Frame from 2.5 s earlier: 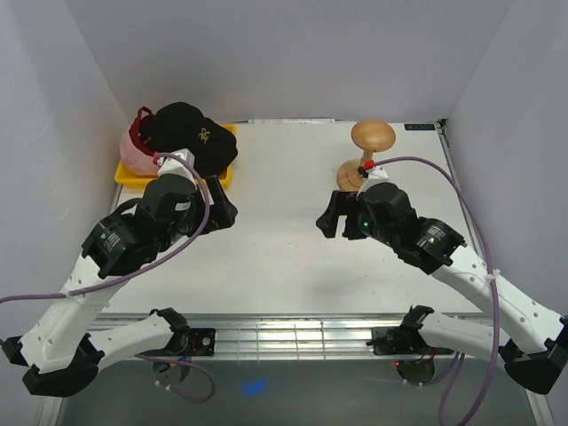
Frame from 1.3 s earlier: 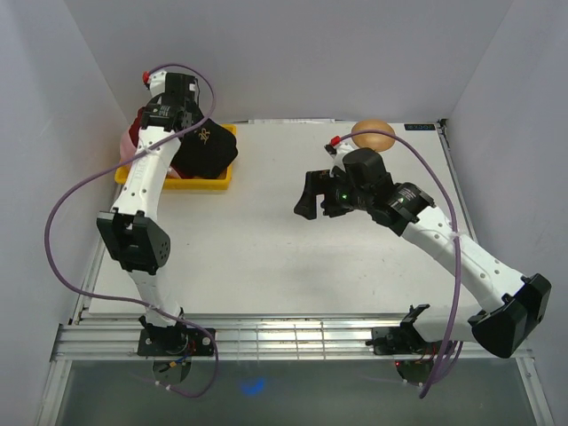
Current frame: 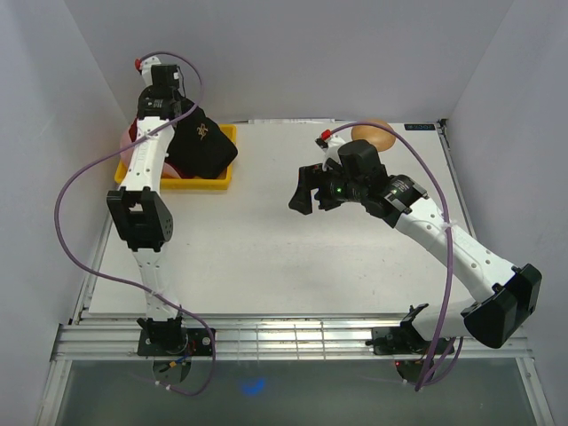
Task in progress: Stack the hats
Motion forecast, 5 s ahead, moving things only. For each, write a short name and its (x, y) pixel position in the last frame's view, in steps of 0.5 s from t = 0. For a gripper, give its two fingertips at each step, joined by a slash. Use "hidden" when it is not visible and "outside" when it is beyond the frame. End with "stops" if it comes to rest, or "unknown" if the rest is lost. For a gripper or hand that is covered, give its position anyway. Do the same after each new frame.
black cap with gold R logo: (191, 134) (184, 115) (229, 114) (302, 129) (339, 145) (366, 156) stops
robot's left gripper: (173, 110)/(173, 110) (164, 81)/(164, 81) (219, 73)/(219, 73) (310, 100)/(310, 100) (355, 112)/(355, 112) (363, 137)/(363, 137) (352, 135)/(370, 132) (316, 116)/(338, 112) (163, 122)/(186, 107) (130, 146)/(149, 131) (150, 142)/(164, 130)
robot's right gripper: (290, 204)/(314, 196) (292, 196)/(317, 189) (341, 166)/(373, 165) (383, 166)/(418, 171) (387, 173)/(422, 178) (383, 177)/(417, 182) (381, 178)/(415, 184) (372, 179)/(406, 183) (305, 194)/(331, 187) (299, 201)/(323, 193) (299, 202)/(323, 192)

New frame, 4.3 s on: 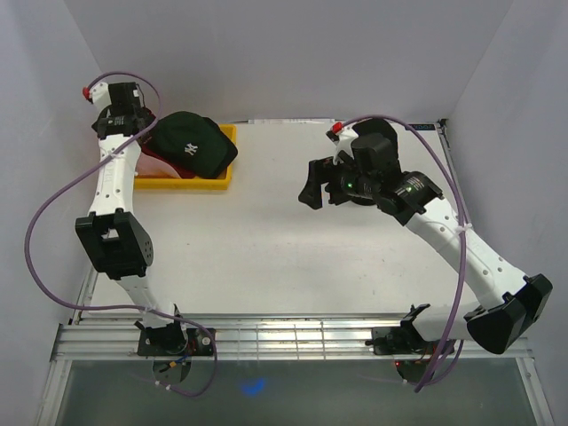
dark green NY cap: (189, 143) (189, 143) (189, 143) (186, 142) (180, 138) (180, 127) (218, 120) (296, 122) (360, 140) (369, 150) (373, 155)
robot's left gripper: (124, 146)/(143, 129) (141, 140)/(157, 126) (153, 142)/(167, 130) (160, 133)/(163, 130) (161, 125)/(161, 125) (156, 98)/(156, 98) (212, 86)/(212, 86) (299, 87)/(299, 87) (354, 115)/(354, 115) (376, 124)/(376, 124) (378, 141)/(378, 141)
robot's right gripper: (300, 196)/(324, 188) (299, 202)/(323, 193) (300, 204)/(324, 195) (301, 206)/(324, 196) (301, 202)/(325, 192) (303, 195)/(328, 185) (348, 162)/(379, 160) (385, 151)/(418, 157) (406, 149)/(439, 159) stops

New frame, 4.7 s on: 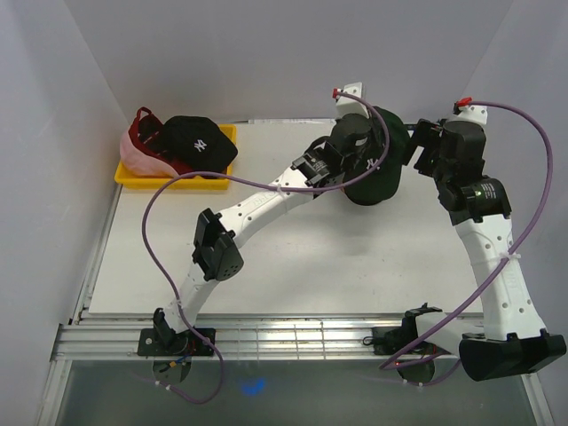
robot's left gripper: (378, 127)/(378, 127) (376, 147)/(376, 147) (366, 159)/(378, 159) (360, 145)/(379, 145) (316, 134)/(328, 131) (319, 175)/(324, 173) (326, 185)/(332, 183) (330, 184)/(335, 181) (328, 187)/(335, 183) (330, 185)/(338, 181) (331, 191)/(339, 187)
robot's right gripper: (409, 148)/(441, 159) (410, 149)/(443, 160) (407, 154)/(436, 166) (402, 147)/(428, 160) (418, 135)/(439, 152) (402, 158)/(421, 175) (392, 180)/(409, 196) (395, 186)/(408, 203) (403, 167)/(403, 167) (385, 168)/(385, 168) (382, 183)/(382, 183)

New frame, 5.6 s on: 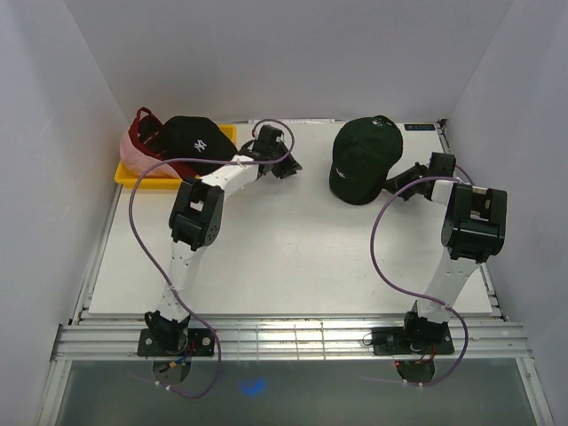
robot's left gripper: (297, 173)/(302, 169) (318, 169)/(322, 164) (336, 176)/(339, 171) (333, 181)/(334, 178) (335, 181)/(337, 179) (346, 195)/(348, 194) (360, 196)/(363, 195) (338, 189)/(344, 188) (309, 142)/(320, 135) (322, 157)/(333, 151) (340, 172)/(347, 169)
robot's right gripper: (381, 184)/(381, 184) (381, 183)/(381, 183) (381, 185)/(381, 185) (380, 187)/(380, 187) (377, 190)/(377, 190) (377, 198)/(377, 198) (373, 200)/(373, 200) (398, 181)/(406, 191) (402, 124)/(416, 137) (397, 133)/(401, 136) (397, 143)/(400, 146)

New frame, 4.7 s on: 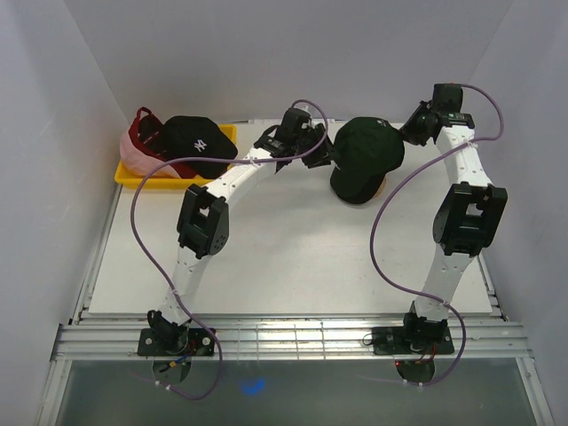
black NY cap: (196, 146) (196, 146) (196, 146) (196, 146) (196, 146) (196, 146) (196, 146) (198, 145) (199, 145) (190, 113) (218, 105)
robot's left gripper: (330, 162)/(340, 157) (342, 188)/(349, 186) (323, 163)/(333, 160) (235, 131)/(250, 123) (150, 147)/(163, 134) (156, 130)/(169, 116) (168, 130)/(179, 118) (176, 123)/(178, 120) (179, 122)/(180, 120) (176, 93)/(178, 92) (197, 73)/(199, 72)
robot's right gripper: (398, 135)/(401, 137) (396, 145)/(401, 149) (395, 121)/(414, 136) (401, 107)/(421, 124) (348, 146)/(369, 155) (345, 155)/(367, 162) (349, 140)/(371, 146) (348, 142)/(371, 148) (348, 142)/(371, 148) (348, 142)/(370, 148) (371, 124)/(393, 133)

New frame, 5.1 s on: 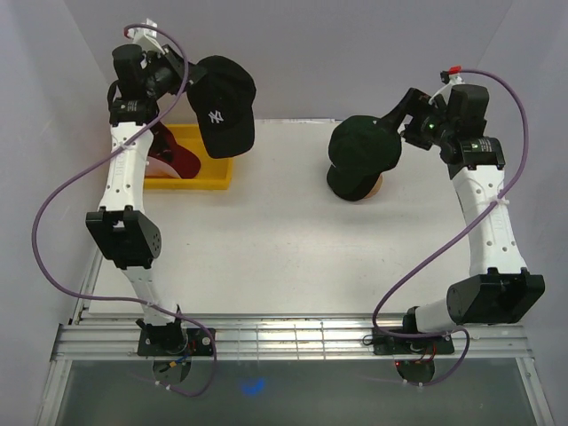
black NY cap: (223, 105) (322, 109) (327, 129) (353, 139) (354, 147) (352, 152) (355, 153) stops
robot's left gripper: (204, 72)/(206, 71) (295, 75)/(296, 74) (327, 99)/(328, 99) (335, 100)/(336, 100) (342, 122)/(342, 122) (343, 121)/(344, 121) (345, 134)/(345, 134) (345, 137)/(345, 137) (349, 140)/(349, 140) stops
robot's right gripper: (377, 123)/(399, 132) (394, 118)/(415, 130) (401, 117)/(420, 130) (401, 117)/(421, 130) (401, 116)/(420, 130) (401, 116)/(419, 130) (401, 119)/(420, 132) (394, 107)/(412, 118) (382, 106)/(395, 110) stops

